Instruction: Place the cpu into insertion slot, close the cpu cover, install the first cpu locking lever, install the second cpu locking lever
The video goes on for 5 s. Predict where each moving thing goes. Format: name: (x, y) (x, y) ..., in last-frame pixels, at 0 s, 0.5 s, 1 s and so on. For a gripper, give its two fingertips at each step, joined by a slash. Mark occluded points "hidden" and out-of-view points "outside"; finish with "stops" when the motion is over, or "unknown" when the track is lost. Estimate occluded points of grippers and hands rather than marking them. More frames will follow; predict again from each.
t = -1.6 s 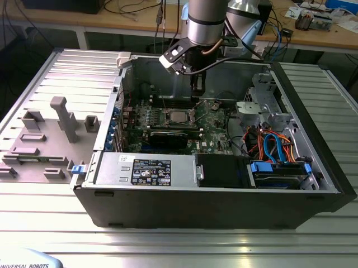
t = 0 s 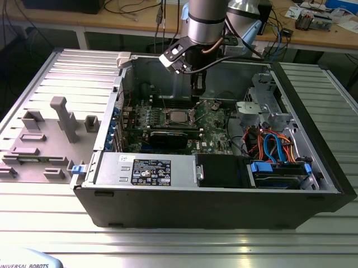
gripper: (194, 101)/(194, 101) (195, 101)/(195, 101) (199, 102)/(199, 102) (203, 102)/(203, 102) (204, 102)/(204, 102) stops

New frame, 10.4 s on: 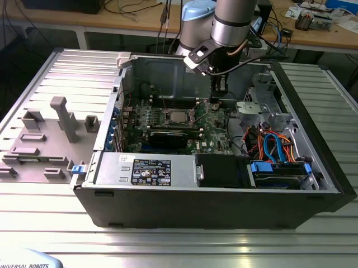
gripper: (214, 103)/(214, 102) (215, 104)/(215, 104) (215, 107)/(215, 107) (213, 109)/(213, 109) (212, 109)/(212, 109) (212, 109)/(212, 109) (212, 109)/(211, 109) (210, 109)/(210, 109) stops

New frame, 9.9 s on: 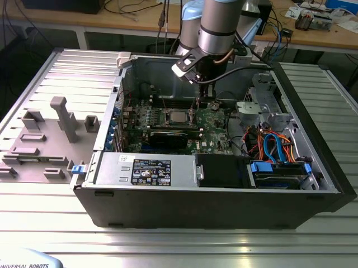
metal CPU socket cover: (194, 109) (194, 109) (193, 109) (193, 108) (192, 108) (191, 108) (190, 108) (189, 108) (187, 109) stops
gripper: (202, 107)/(202, 107) (202, 107)/(202, 107) (201, 107)/(201, 107) (201, 107)/(201, 107) (199, 108)/(199, 107) (198, 108)/(198, 107) (196, 108)/(196, 107) (194, 108)/(194, 108) (190, 109)/(190, 109) (187, 110)/(187, 110) (185, 111)/(185, 111)

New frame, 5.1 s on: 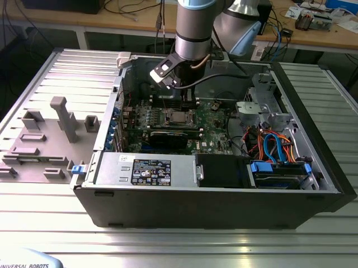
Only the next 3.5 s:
gripper: (185, 111)/(185, 111) (184, 111)/(184, 111) (184, 111)/(184, 111) (184, 111)/(184, 111) (183, 111)/(183, 111) (180, 112)/(180, 112) (178, 112)/(178, 112) (175, 113)/(175, 113)

